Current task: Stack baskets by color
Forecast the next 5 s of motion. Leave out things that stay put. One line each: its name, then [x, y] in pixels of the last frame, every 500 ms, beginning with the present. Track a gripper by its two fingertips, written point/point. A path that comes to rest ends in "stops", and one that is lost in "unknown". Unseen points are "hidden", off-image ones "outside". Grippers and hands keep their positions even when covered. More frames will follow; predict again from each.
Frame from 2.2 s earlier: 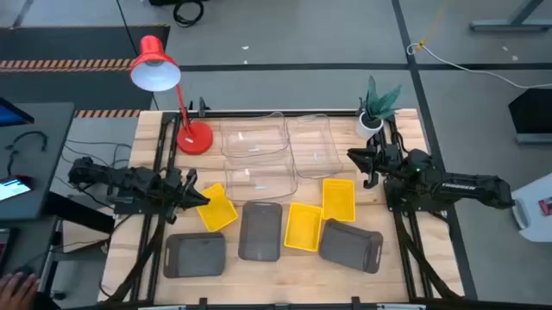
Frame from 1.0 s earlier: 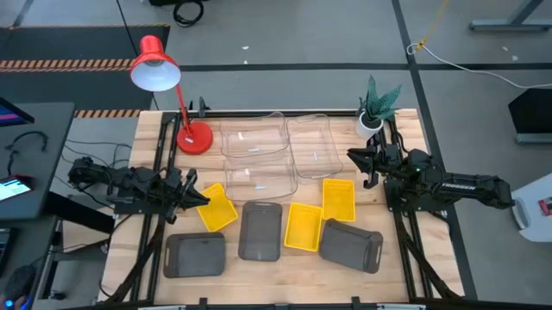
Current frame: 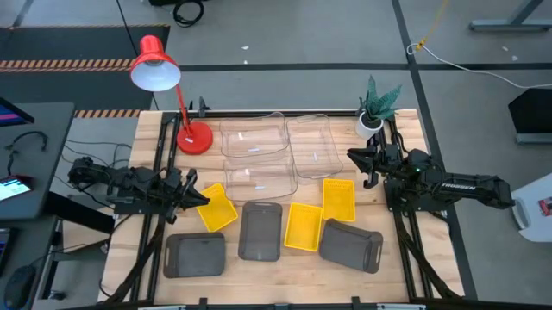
robot's right gripper: [347, 152]/[347, 149] [347, 152]/[347, 149] [347, 152]/[347, 149] [355, 147]/[354, 144] [341, 169]/[340, 166] [325, 178]/[324, 175] [313, 193]/[313, 189] [302, 212]/[302, 208] [297, 235]/[297, 231] [294, 247]/[294, 239] [293, 256]/[293, 245]

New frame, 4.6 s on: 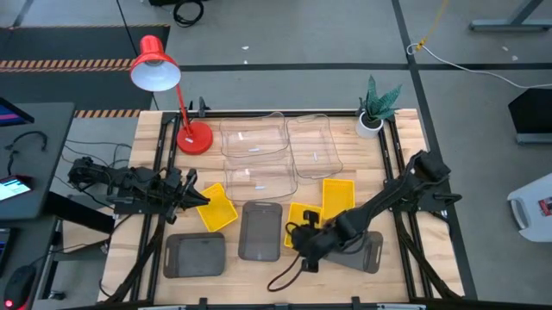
yellow basket: [303, 227] [303, 227] [303, 227] [303, 225] [304, 223] [309, 211] [330, 193] [343, 195] stops
robot's right gripper: [294, 249]/[295, 240] [293, 254]/[294, 243] [295, 252]/[295, 245] [295, 247]/[295, 247] [298, 243]/[298, 243] [306, 235]/[306, 234] [327, 217]/[327, 217] [341, 219]/[341, 219] [344, 221]/[344, 221] [342, 217]/[342, 216] [337, 215]/[337, 215]

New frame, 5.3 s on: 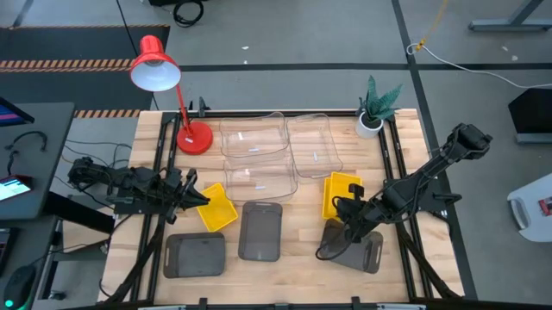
robot's left gripper: [209, 201]/[208, 203] [209, 201]/[208, 203] [209, 201]/[208, 203] [209, 201]/[208, 203] [204, 188]/[203, 190] [210, 175]/[210, 176] [215, 171]/[215, 171] [225, 184]/[225, 184] [215, 188]/[218, 192] [200, 189]/[204, 194] [202, 191]/[208, 198]
robot's right gripper: [337, 216]/[337, 214] [336, 218]/[336, 213] [330, 206]/[330, 201] [324, 202]/[324, 198] [328, 203]/[329, 199] [327, 204]/[327, 200] [327, 206]/[327, 202] stops

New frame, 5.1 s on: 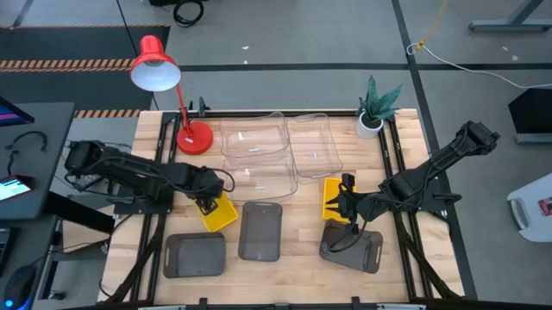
yellow basket: [216, 208] [214, 208] [212, 208] [210, 201] [238, 185] [267, 183] [278, 183] [283, 184] [285, 182] [289, 181] [301, 181]
robot's left gripper: [202, 192]/[207, 198] [202, 196]/[202, 196] [196, 195]/[197, 195] [194, 184]/[194, 184] [223, 171]/[223, 171] [256, 168]/[256, 168] [266, 167]/[266, 167] [269, 169]/[269, 170] [275, 168]/[275, 168] [276, 162]/[277, 166] [274, 157]/[277, 170]
robot's right gripper: [326, 208]/[326, 204] [326, 208]/[326, 204] [325, 210]/[325, 206] [325, 210]/[325, 206] [321, 204]/[321, 200] [308, 206]/[307, 202] [297, 214]/[295, 208] [292, 212]/[289, 204] [292, 207]/[290, 202] [291, 205]/[291, 204] [305, 207]/[305, 207]

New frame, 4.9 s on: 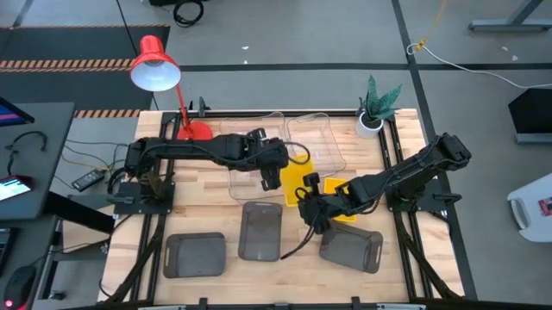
yellow basket: [298, 180] [314, 186] [329, 192] [340, 197] stops
robot's left gripper: [273, 154]/[277, 166] [273, 162]/[275, 173] [274, 168]/[274, 177] [275, 166]/[275, 176] [274, 166]/[275, 175] [274, 166]/[275, 175] [275, 166]/[275, 175] [274, 166]/[275, 175] [274, 166]/[275, 175] [274, 166]/[275, 175] [269, 172]/[268, 181]
robot's right gripper: [298, 203]/[298, 203] [327, 214]/[327, 214] [339, 212]/[339, 212] [333, 217]/[333, 216] [332, 219]/[332, 214] [333, 215]/[334, 207] [333, 215]/[335, 207] [331, 215]/[333, 208] [334, 210]/[334, 209] [336, 215]/[336, 211] [337, 220]/[338, 213]

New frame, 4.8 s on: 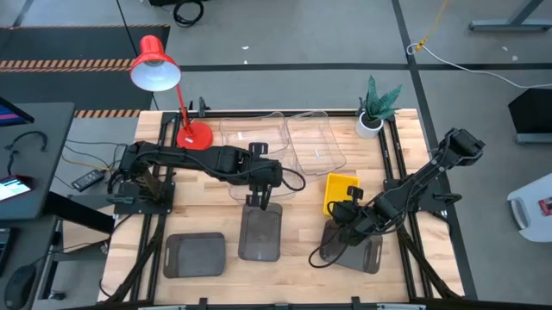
gray basket: [195, 255] [195, 255] [195, 255] [195, 255] [195, 255] [195, 255] [194, 255] [198, 251] [203, 246] [208, 241] [204, 233]
robot's left gripper: [269, 170]/[269, 179] [272, 178]/[271, 187] [254, 186]/[253, 195] [244, 216]/[244, 225] [247, 231]/[248, 239] [213, 234]/[216, 242] [203, 223]/[207, 234] [196, 235]/[199, 244] [193, 242]/[193, 242] [191, 240]/[191, 240] [185, 232]/[185, 232]
robot's right gripper: [335, 219]/[336, 213] [337, 218]/[338, 209] [337, 219]/[339, 207] [337, 203]/[339, 191] [332, 180]/[335, 169] [329, 176]/[332, 164] [324, 172]/[326, 160] [320, 170]/[322, 159] [316, 172]/[318, 161] stops

